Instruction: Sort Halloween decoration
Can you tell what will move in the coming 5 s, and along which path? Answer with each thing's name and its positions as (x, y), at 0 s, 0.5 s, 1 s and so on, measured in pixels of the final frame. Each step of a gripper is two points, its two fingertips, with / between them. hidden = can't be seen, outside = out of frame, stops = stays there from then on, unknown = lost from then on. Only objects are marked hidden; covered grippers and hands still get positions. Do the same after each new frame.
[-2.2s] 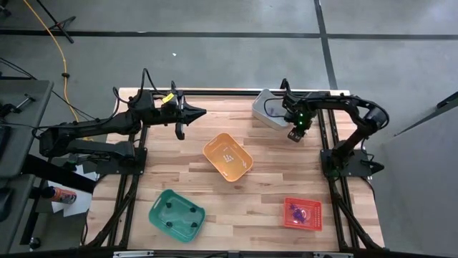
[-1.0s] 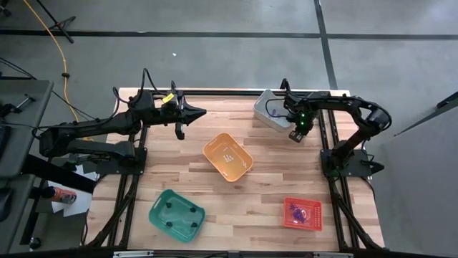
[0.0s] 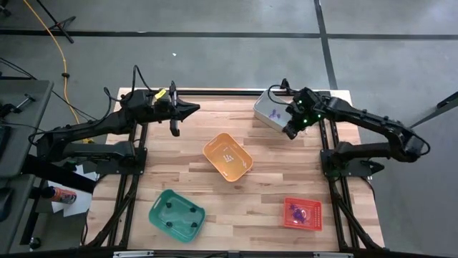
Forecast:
robot's left gripper: (200, 106)/(200, 106) (200, 107)/(200, 107) (212, 110)/(212, 110) (213, 110)/(213, 110) (213, 109)/(213, 109) (213, 109)/(213, 109) (214, 112)/(214, 112) (214, 112)/(214, 112) (211, 112)/(211, 112) stops
robot's right gripper: (284, 132)/(284, 132) (251, 134)/(251, 134) (248, 114)/(248, 114) (248, 114)/(248, 114) (262, 99)/(262, 99) (272, 105)/(272, 105) (273, 107)/(273, 107) (270, 104)/(275, 105) (287, 100)/(293, 98) (303, 123)/(303, 123) (291, 120)/(291, 120)

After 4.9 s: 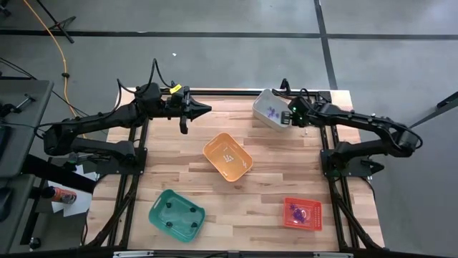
robot's right gripper: (294, 121)/(294, 121) (297, 124)/(297, 124) (309, 129)/(309, 129) (305, 130)/(310, 130) (304, 134)/(309, 134) (305, 134)/(307, 134) (306, 134)/(307, 134) (307, 130)/(307, 130) (283, 116)/(283, 116) (255, 113)/(255, 113) (244, 114)/(244, 114)

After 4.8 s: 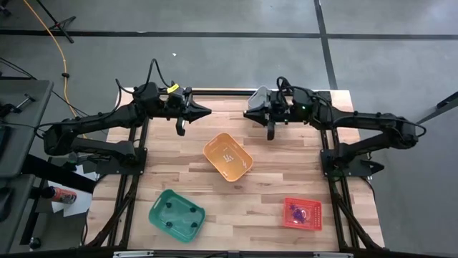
robot's left gripper: (211, 112)/(211, 112) (211, 112)/(211, 112) (211, 109)/(211, 109) (211, 108)/(211, 108) (211, 107)/(211, 107) (211, 107)/(211, 107) (211, 105)/(211, 105) (211, 106)/(211, 106) (214, 117)/(214, 117) (213, 115)/(213, 115) (193, 121)/(193, 121)
robot's right gripper: (245, 114)/(245, 114) (244, 115)/(244, 115) (233, 139)/(233, 139) (233, 159)/(233, 159) (230, 163)/(230, 162) (233, 165)/(228, 159) (257, 147)/(257, 147) (250, 135)/(250, 135) (240, 116)/(240, 116) stops

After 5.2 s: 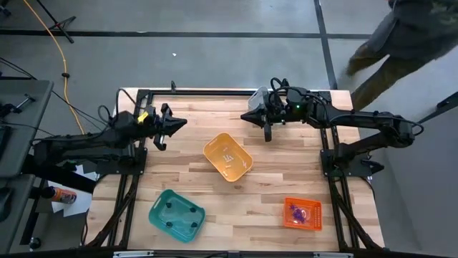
robot's left gripper: (188, 121)/(188, 121) (183, 128)/(183, 128) (185, 139)/(185, 139) (190, 147)/(190, 147) (187, 150)/(187, 150) (184, 146)/(184, 146) (184, 150)/(184, 150) (182, 148)/(182, 148) stops
robot's right gripper: (242, 117)/(242, 117) (242, 114)/(242, 114) (243, 110)/(243, 110) (252, 115)/(252, 115) (275, 130)/(275, 130) (278, 140)/(278, 140) (286, 143)/(286, 143) (287, 147)/(287, 147) (283, 149)/(283, 149) (281, 153)/(281, 153) (284, 151)/(284, 151)

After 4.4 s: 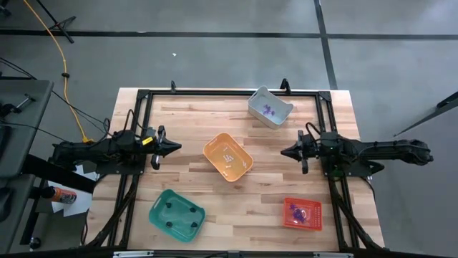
robot's right gripper: (281, 152)/(281, 152) (282, 153)/(282, 153) (290, 148)/(290, 148) stops

